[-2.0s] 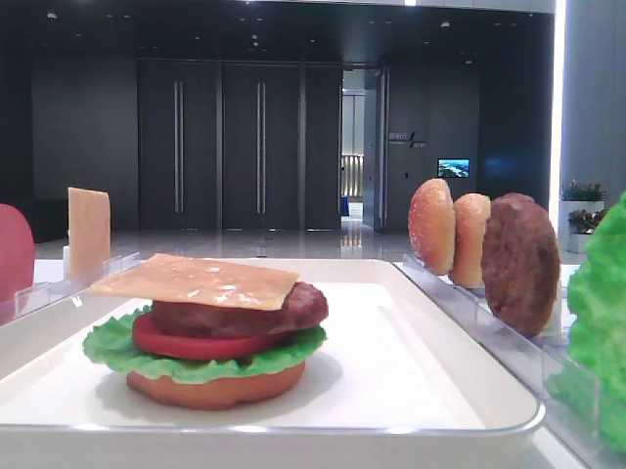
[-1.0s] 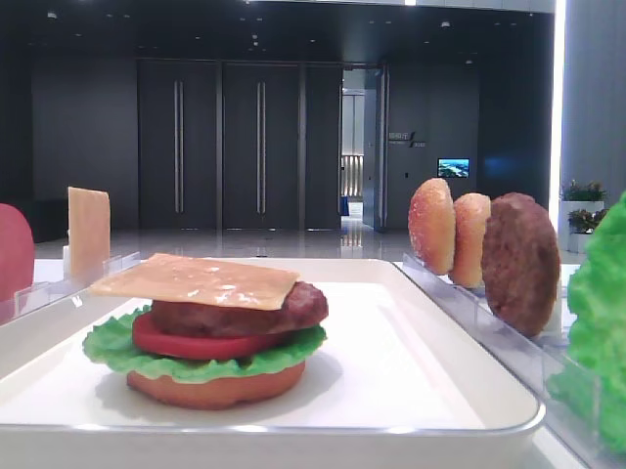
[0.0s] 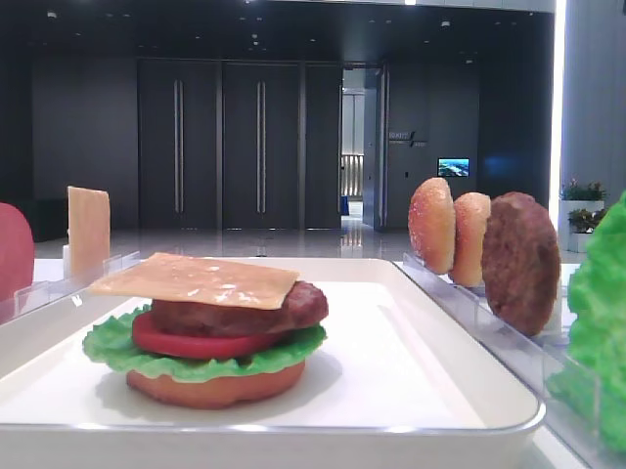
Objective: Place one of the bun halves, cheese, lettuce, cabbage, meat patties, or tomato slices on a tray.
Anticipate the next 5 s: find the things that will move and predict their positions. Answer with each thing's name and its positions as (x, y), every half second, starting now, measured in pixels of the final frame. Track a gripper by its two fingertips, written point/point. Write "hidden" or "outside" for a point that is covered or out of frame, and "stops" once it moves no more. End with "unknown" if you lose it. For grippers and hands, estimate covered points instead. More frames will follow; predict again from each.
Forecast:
sesame top bun half: (431, 226) (431, 226) (431, 226) (431, 226) (431, 226) (431, 226) (431, 226) (431, 226) (431, 226) (428, 225) (413, 197)
robot's right gripper: outside (597, 65)/outside (562, 90)/(609, 96) (475, 94)/(523, 100) (406, 95)/(455, 103) (398, 141)/(446, 147) (396, 167)/(445, 172) (389, 183)/(437, 190) (387, 205)/(433, 211) (400, 207)/(426, 210) (400, 207)/(421, 210)

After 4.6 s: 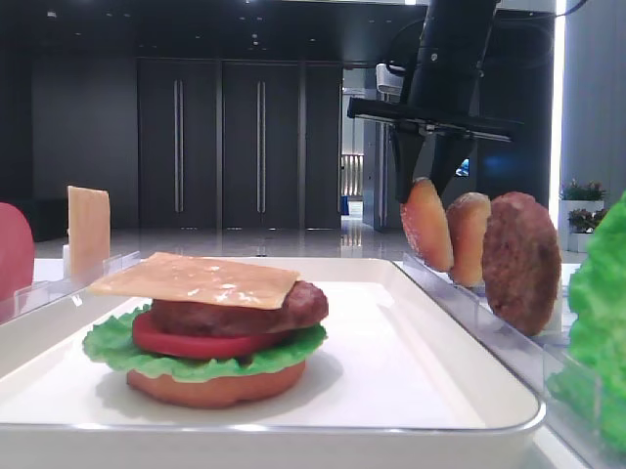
sesame top bun half: (426, 225) (410, 191) (393, 156) (362, 106) (350, 76) (329, 55) (310, 19) (242, 3) (181, 71) (179, 152) (180, 168)
robot's right gripper: (404, 207)/(425, 210) (397, 204)/(418, 207) (372, 133)/(391, 139) (347, 82)/(365, 91) (331, 42)/(351, 54) (317, 17)/(338, 33) outside outside outside/(213, 33) (173, 99)/(198, 133) (179, 111)/(203, 144)

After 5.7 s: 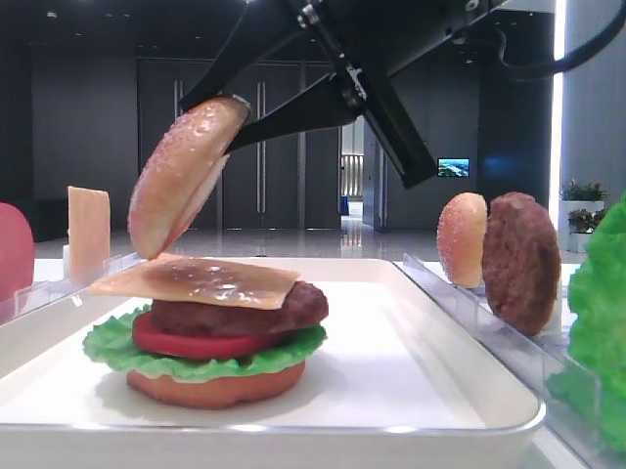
sesame top bun half: (187, 176) (192, 190) (194, 196) (196, 198) (219, 209) (228, 222) (236, 235) (243, 247) (246, 254) stops
robot's right gripper: (185, 118)/(208, 150) (192, 135)/(216, 166) (197, 139)/(221, 169) (199, 143)/(223, 173) (206, 154)/(248, 199) (194, 167)/(261, 227) (205, 179)/(281, 238) (211, 185)/(298, 247) (216, 191)/(304, 249) (234, 178)/(320, 230) (250, 93)/(331, 153)

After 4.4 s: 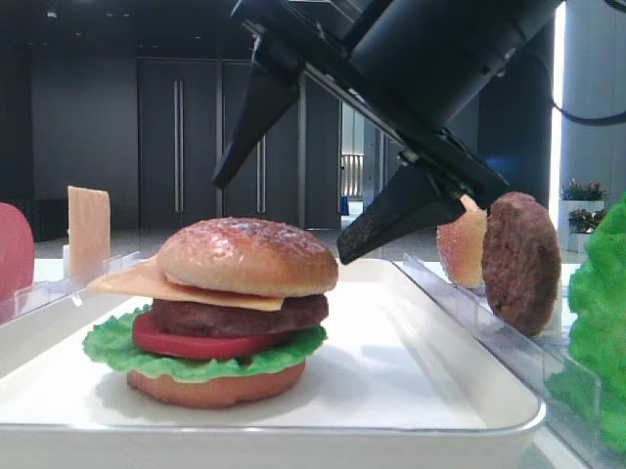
robot's right gripper: (231, 197)/(319, 249) (233, 123)/(318, 182) (320, 50)/(391, 104) (409, 59)/(475, 99) (541, 83)/(608, 113) outside outside outside stops

